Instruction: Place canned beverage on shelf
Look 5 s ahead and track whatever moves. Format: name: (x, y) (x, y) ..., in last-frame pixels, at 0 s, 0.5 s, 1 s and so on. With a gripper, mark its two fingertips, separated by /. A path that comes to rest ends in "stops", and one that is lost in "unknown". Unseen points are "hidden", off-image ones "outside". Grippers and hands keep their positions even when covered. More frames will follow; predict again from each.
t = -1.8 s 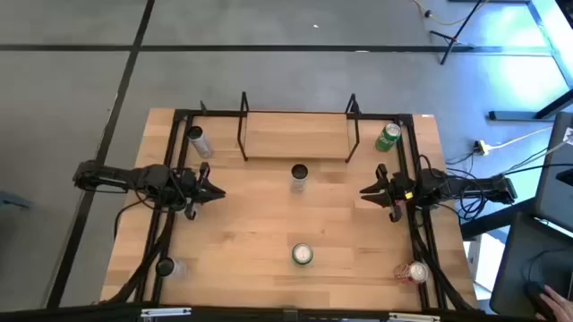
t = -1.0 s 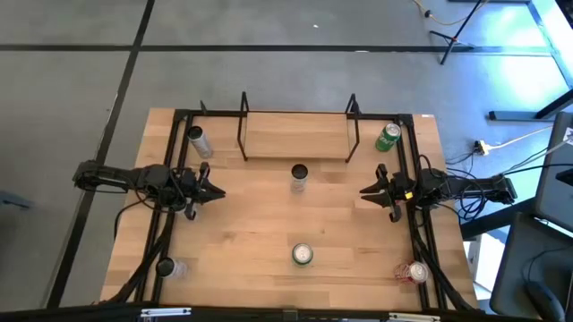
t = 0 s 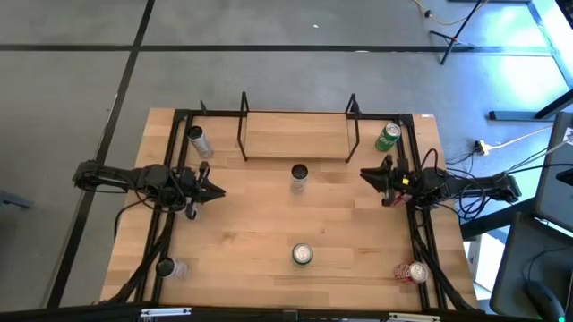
slim silver can with black top: (299, 178) (299, 178) (299, 178) (299, 178) (299, 178) (301, 171) (316, 138) (337, 110) stops
robot's left gripper: (226, 191)/(225, 193) (215, 157)/(214, 158) (210, 150)/(210, 151) stops
robot's right gripper: (360, 173)/(360, 170) (351, 155)/(352, 152) (317, 163)/(323, 153) (298, 171)/(305, 154) (294, 181)/(301, 163) (294, 175)/(299, 164) (314, 132)/(320, 122) (331, 108)/(337, 99) (329, 109)/(335, 101) (328, 112)/(335, 100) (332, 108)/(342, 91)

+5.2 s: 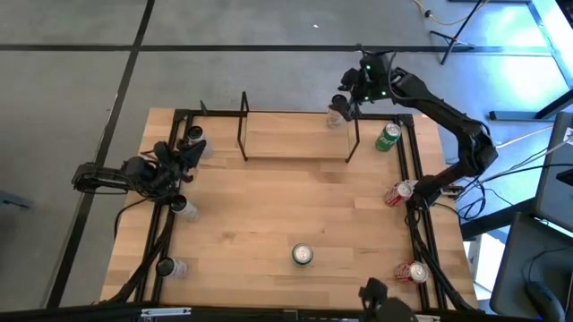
robot's left gripper: (205, 141)/(205, 142) (204, 139)/(204, 143) (205, 129)/(206, 142) (230, 138)/(231, 153) (239, 189)/(239, 204) (219, 230)/(220, 246) (184, 249)/(187, 265) (165, 258)/(166, 275) stops
robot's right gripper: (328, 108)/(336, 91) (305, 147)/(309, 127) (301, 167)/(304, 147) (309, 205)/(307, 181) (325, 227)/(322, 201) stops

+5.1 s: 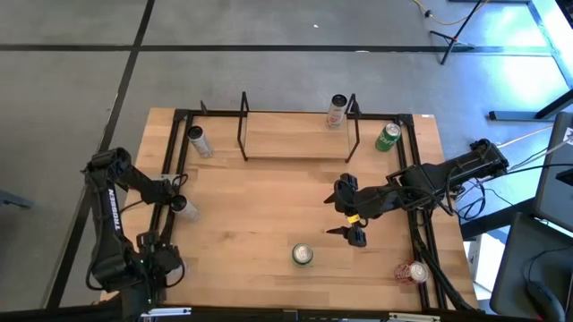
slim silver can with black top: (172, 267) (172, 267) (172, 267) (172, 267) (172, 267) (172, 267) (172, 267) hidden (226, 250) (254, 231) (277, 214)
robot's left gripper: (163, 261)/(165, 277) (168, 259)/(170, 278) (174, 247)/(178, 273) (162, 250)/(168, 277) (163, 252)/(167, 278) (168, 255)/(172, 281) (175, 258)/(178, 272) (181, 258)/(184, 272) (214, 242)/(217, 256) (252, 215)/(252, 229) (279, 201)/(279, 214)
robot's right gripper: (327, 231)/(325, 203) (326, 230)/(325, 203) (326, 229)/(325, 202) (325, 227)/(325, 200) (325, 228)/(325, 200) (325, 228)/(325, 200) (326, 228)/(325, 201) (327, 229)/(326, 201) (338, 228)/(337, 200) (345, 234)/(345, 208) (342, 238)/(344, 214)

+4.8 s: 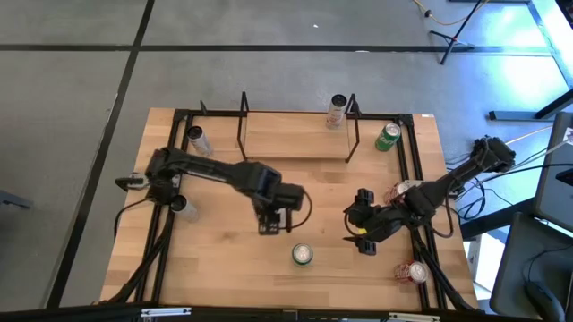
slim silver can with black top: (276, 216) (280, 211) (280, 211) (280, 211) (280, 211) (280, 211) (280, 211) (280, 211) (280, 211) (288, 204) (317, 166)
robot's left gripper: (275, 203)/(275, 216) (282, 200)/(282, 213) (286, 201)/(287, 217) (285, 197)/(285, 216) (259, 189)/(261, 210) (224, 196)/(226, 213) (219, 197)/(218, 216) stops
robot's right gripper: (343, 238)/(344, 213) (342, 240)/(344, 216) (343, 240)/(344, 216) (342, 240)/(343, 216) (321, 238)/(324, 214) (287, 215)/(292, 192) (271, 213)/(279, 191) (272, 216)/(281, 194) (274, 214)/(280, 200) (282, 203)/(288, 190) (311, 159)/(321, 148)

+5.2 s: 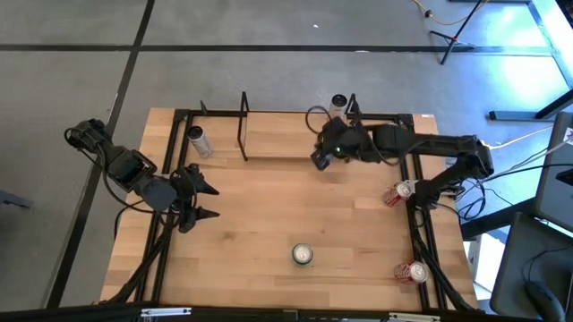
slim silver can with black top: (329, 151) (333, 132) stops
robot's right gripper: (317, 143)/(329, 135) (328, 127)/(341, 122) (328, 126)/(341, 122) (327, 127)/(342, 123) (329, 126)/(347, 120) (346, 138)/(361, 129) (376, 169)/(392, 158) (385, 182)/(400, 170) (394, 193)/(409, 180) (393, 197)/(407, 185) (392, 196)/(401, 189)

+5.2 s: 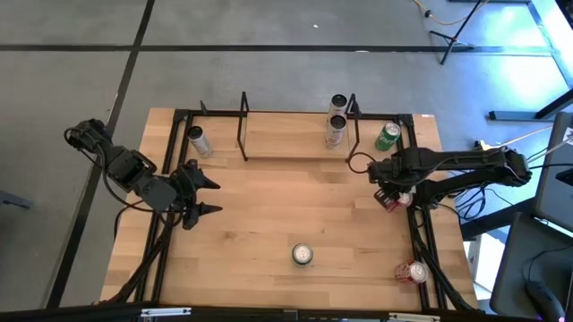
red soda can: (397, 200) (396, 201) (395, 202) (390, 200) (364, 191) (329, 185) (319, 195) (317, 200) stops
robot's right gripper: (390, 196)/(399, 189) (384, 194)/(394, 186) (389, 204)/(407, 193) (391, 204)/(403, 196) (363, 192)/(373, 183) (329, 184)/(334, 171) (321, 199)/(323, 185) (317, 206)/(319, 188) (318, 202)/(322, 183) (317, 193)/(327, 176) (316, 200)/(324, 183)

